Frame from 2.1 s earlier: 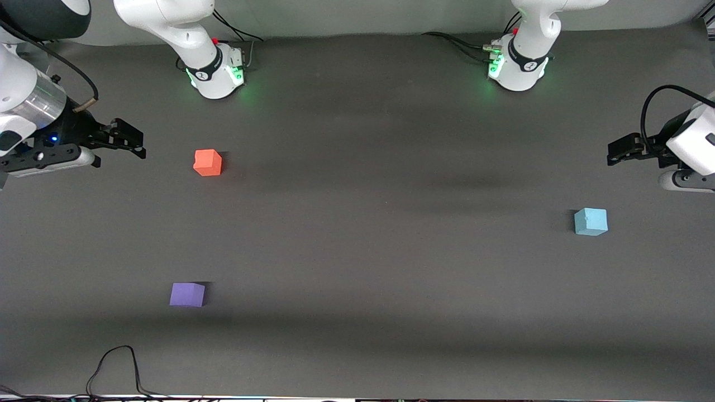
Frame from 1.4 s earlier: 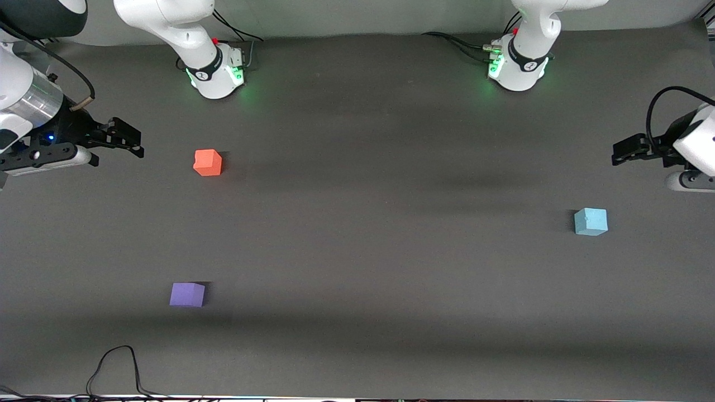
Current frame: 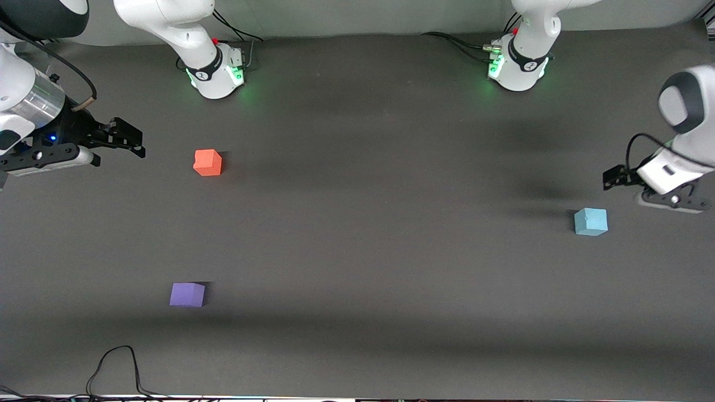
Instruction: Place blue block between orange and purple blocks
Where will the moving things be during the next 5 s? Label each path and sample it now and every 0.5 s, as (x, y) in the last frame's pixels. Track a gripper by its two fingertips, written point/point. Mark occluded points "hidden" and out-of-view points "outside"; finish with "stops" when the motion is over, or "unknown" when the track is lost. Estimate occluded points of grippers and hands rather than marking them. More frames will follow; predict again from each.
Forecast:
light blue block: (591, 221) (591, 221) (591, 221) (590, 222) (616, 223) hidden hidden (350, 188) (342, 188) stops
robot's left gripper: (607, 187)/(645, 192) (583, 211)/(616, 216) (573, 216)/(603, 220) (579, 218)/(598, 221) (605, 219)/(626, 221) (545, 211)/(568, 210) (405, 194)/(427, 190) (332, 181)/(350, 180) (333, 185)/(348, 184) (328, 194)/(357, 190) (391, 197)/(428, 189)
robot's right gripper: (102, 162)/(143, 154) (102, 162)/(143, 154) (102, 162)/(143, 154) (103, 162)/(144, 154) (103, 162)/(144, 154) (103, 162)/(144, 154) (103, 162)/(144, 154) (103, 162)/(144, 154) (103, 162)/(144, 154) (103, 162)/(144, 154) (133, 157)/(174, 148)

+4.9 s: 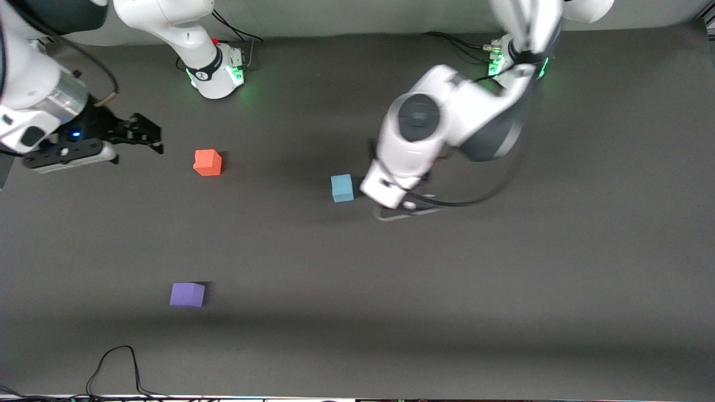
light blue block: (342, 188) (342, 188) (342, 188) (342, 188) (342, 188) (342, 188) (344, 189) (345, 189) (347, 192) (326, 178) (267, 175)
robot's left gripper: (373, 195)/(409, 188) (516, 195)/(555, 188) (592, 182)/(632, 180) (604, 172)/(647, 170) (605, 159)/(651, 159) (604, 159)/(650, 159) (604, 159)/(651, 159) (605, 160)/(652, 160) (607, 163)/(654, 164) stops
robot's right gripper: (122, 159)/(162, 150) (238, 131)/(278, 123) (305, 142)/(342, 135) (315, 172)/(347, 167) (319, 185)/(348, 184) (322, 189)/(350, 189) (328, 186)/(356, 186) (333, 188)/(358, 189) (340, 192)/(357, 192) (319, 180)/(339, 180) (254, 171)/(278, 170)

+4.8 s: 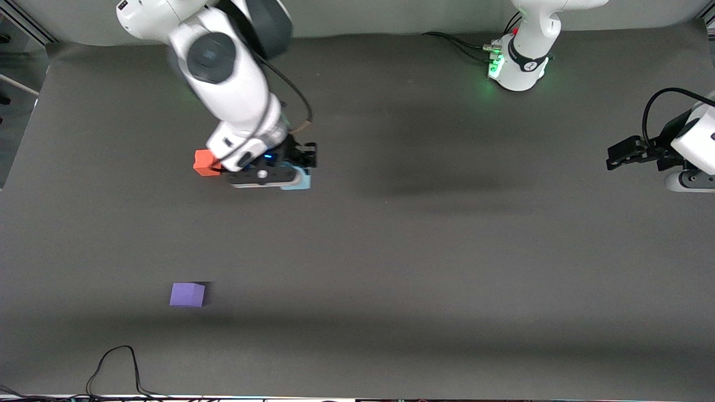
light blue block: (294, 174) (230, 175) (134, 179) (131, 196) (151, 218) (188, 233) (203, 232) (199, 230) stops
robot's right gripper: (284, 172)/(307, 171) (216, 173)/(241, 172) (131, 178)/(154, 176) (116, 181)/(138, 180) (147, 224)/(165, 224) (188, 235)/(205, 234) (197, 233)/(213, 232) (192, 231)/(208, 229) (183, 231)/(209, 227) (160, 208)/(193, 200) (98, 159)/(140, 148)

